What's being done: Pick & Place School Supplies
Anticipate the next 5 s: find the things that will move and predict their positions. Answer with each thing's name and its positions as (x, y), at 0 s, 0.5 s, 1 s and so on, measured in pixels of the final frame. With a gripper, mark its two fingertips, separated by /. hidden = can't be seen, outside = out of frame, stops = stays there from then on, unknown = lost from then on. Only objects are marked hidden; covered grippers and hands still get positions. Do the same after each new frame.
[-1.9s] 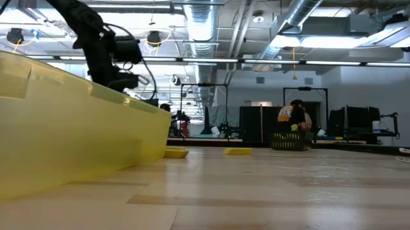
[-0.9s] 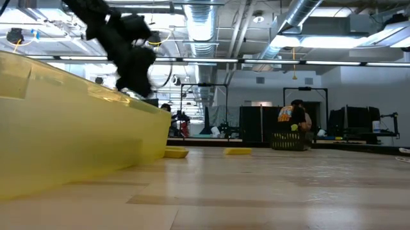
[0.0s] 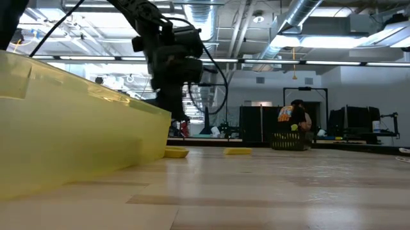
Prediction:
robot's left gripper: (180, 121)/(182, 113) (173, 127)/(170, 123) (173, 128)/(169, 125) (174, 144)/(169, 142) (174, 145)/(169, 144) (168, 151)/(162, 149) (168, 152)/(162, 151) (164, 154)/(158, 154) (163, 158)/(159, 158) (179, 140)/(179, 140) (159, 104)/(159, 103)

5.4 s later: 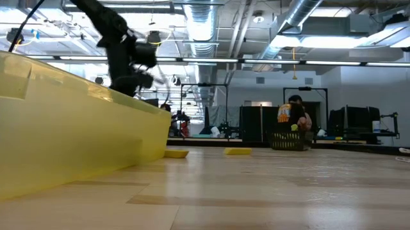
robot's left gripper: (129, 120)/(129, 120) (105, 138)/(107, 138) (129, 96)/(132, 92) (203, 69)/(207, 60) (239, 111)/(247, 103) (236, 139)/(245, 133) (235, 137)/(244, 130) (236, 136)/(244, 128) (232, 144)/(240, 136) (232, 146)/(240, 139) (230, 149)/(237, 142)

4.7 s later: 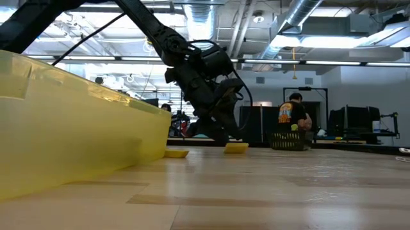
yellow eraser: (236, 148) (239, 151) (239, 151) (239, 151) (239, 151) (239, 151) (239, 151) (237, 150) (234, 148) (226, 135) (209, 102)
robot's left gripper: (231, 146)/(238, 139) (232, 150)/(239, 143) (240, 138)/(246, 129) (236, 145)/(243, 136) (237, 143)/(244, 135) (239, 143)/(247, 134) (238, 152)/(245, 143) (232, 153)/(239, 145) (230, 155)/(237, 148) (231, 155)/(232, 154) (231, 107)/(232, 106)

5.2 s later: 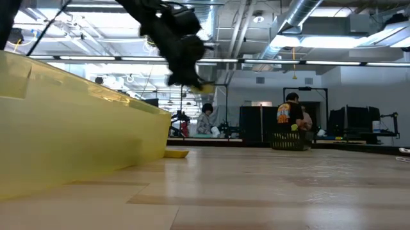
translucent yellow plastic box: (74, 126) (74, 126) (74, 126) (74, 126) (74, 126) (74, 126) (71, 126) (67, 127) (62, 127) stops
robot's left gripper: (202, 92)/(202, 91) (138, 104)/(139, 103) (119, 124)/(121, 123) (131, 111)/(135, 107) (154, 80)/(154, 73) (194, 74)/(194, 73) (198, 98)/(198, 98) (144, 119)/(144, 119) (144, 125)/(144, 125) (172, 100)/(172, 98) (179, 106)/(179, 106)

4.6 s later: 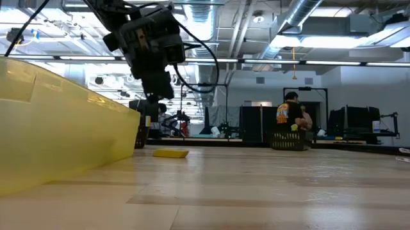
robot's left gripper: (173, 97)/(172, 94) (177, 115)/(177, 114) (181, 118)/(179, 115) (179, 137)/(178, 135) (177, 143)/(176, 141) (177, 144)/(175, 141) (172, 150)/(171, 147) (175, 152)/(174, 149) (178, 154)/(177, 152) (191, 143)/(190, 141) (191, 108)/(188, 103)

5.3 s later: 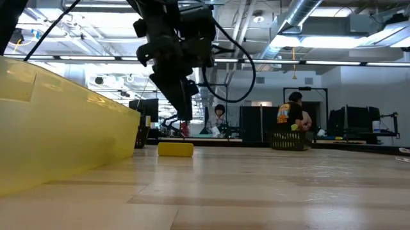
yellow eraser: (176, 149) (176, 149) (175, 149) (176, 139) (184, 72) hidden hidden hidden hidden hidden hidden
robot's left gripper: (189, 120)/(184, 115) (184, 143)/(179, 139) (183, 152)/(178, 149) (185, 152)/(184, 152) (192, 70)/(192, 70) (143, 69)/(144, 68) (130, 103)/(130, 102) (127, 114)/(128, 114) (131, 116)/(133, 113) (133, 84)/(136, 78) (127, 22)/(124, 11)

